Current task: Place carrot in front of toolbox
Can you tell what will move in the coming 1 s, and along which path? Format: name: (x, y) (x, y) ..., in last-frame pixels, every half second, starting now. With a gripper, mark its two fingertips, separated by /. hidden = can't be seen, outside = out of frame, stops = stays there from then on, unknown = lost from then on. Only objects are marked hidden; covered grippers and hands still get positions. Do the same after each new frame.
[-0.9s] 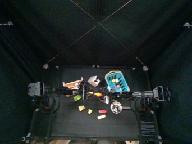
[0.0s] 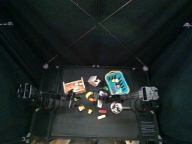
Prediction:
left gripper: (82, 97)/(82, 106) (80, 103)/(79, 111) (80, 103)/(78, 111)

